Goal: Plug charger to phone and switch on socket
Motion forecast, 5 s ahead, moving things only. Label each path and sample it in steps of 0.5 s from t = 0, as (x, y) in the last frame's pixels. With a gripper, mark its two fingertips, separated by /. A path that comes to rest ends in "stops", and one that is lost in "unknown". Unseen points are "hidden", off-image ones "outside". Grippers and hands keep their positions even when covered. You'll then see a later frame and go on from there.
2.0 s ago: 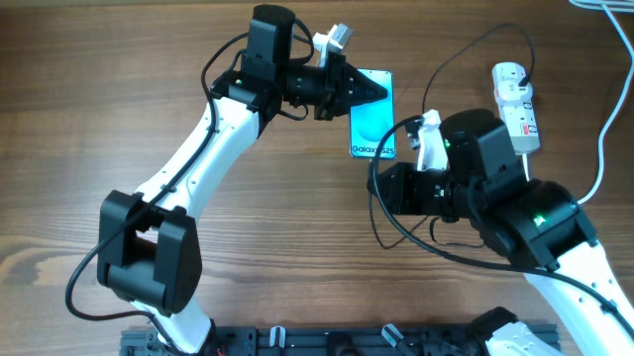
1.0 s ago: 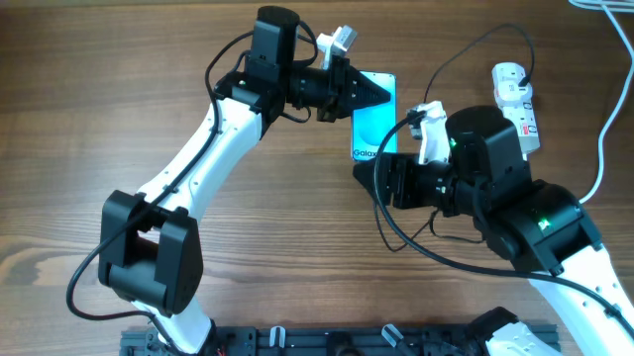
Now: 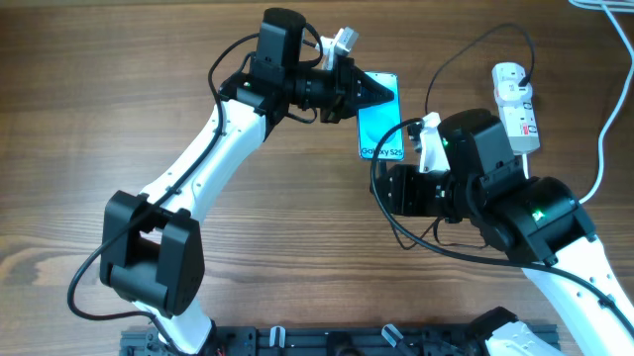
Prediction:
blue-screen Galaxy phone: (379, 116) (379, 115) (374, 115) (354, 109) (328, 107) (326, 108) (325, 110) (325, 110) (325, 110) (324, 109) (319, 109)
black charger cable: (437, 153) (437, 153) (436, 152) (430, 145) (423, 134) stops
robot's left gripper: (390, 98)/(391, 97) (388, 99)/(389, 98) (391, 105)/(392, 104) (353, 82)/(354, 82) (329, 89)/(330, 89) (328, 92)/(329, 92) (327, 93)/(328, 92) (326, 92)/(327, 92) (326, 92)/(327, 92) (326, 92)/(327, 92) (316, 94)/(317, 93)
robot's right gripper: (374, 186)/(385, 187) (379, 185)/(380, 185) (358, 177)/(396, 178) (397, 139)/(430, 143) (527, 82)/(563, 101) (532, 96)/(569, 107) (536, 113)/(572, 125) (530, 103)/(563, 123) (531, 103)/(564, 125) (525, 107)/(556, 130) (559, 92)/(594, 119)

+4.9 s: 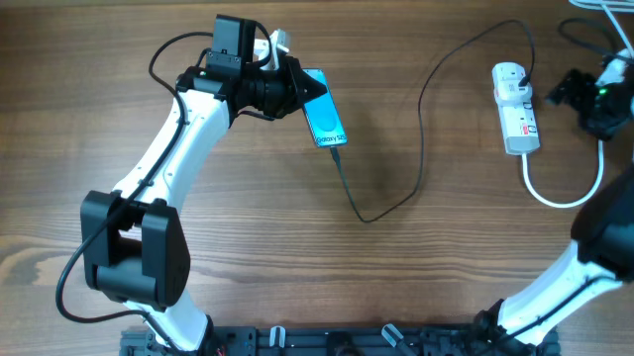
blue-screen Galaxy phone: (322, 108) (312, 112) (309, 124) (326, 128) stops
robot's left gripper: (323, 91)/(323, 90) (306, 93)/(307, 92) (310, 112)/(310, 112) (304, 120)/(315, 115) (260, 132)/(286, 114) (226, 131)/(259, 103) (226, 131)/(259, 103) (204, 87)/(251, 66) (165, 186)/(218, 163) (146, 163)/(196, 176) (178, 174)/(221, 180)
robot's right gripper: (547, 97)/(580, 122) (519, 128)/(558, 148) (507, 135)/(546, 153) (493, 135)/(534, 151) (496, 136)/(542, 153) (517, 76)/(564, 91) stops

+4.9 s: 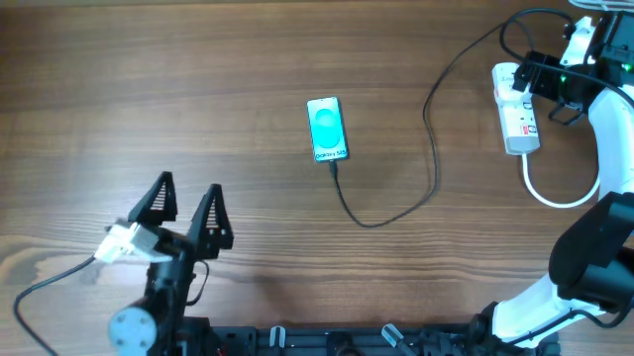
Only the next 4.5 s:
robot's left gripper: (167, 171)/(213, 181) (188, 192)/(227, 186) stops
robot's right gripper: (518, 74)/(566, 88) (518, 74)/(566, 88) (518, 74)/(565, 88) (499, 39)/(573, 32) (443, 145)/(499, 130) (416, 194)/(462, 173) (412, 205)/(462, 178) stops

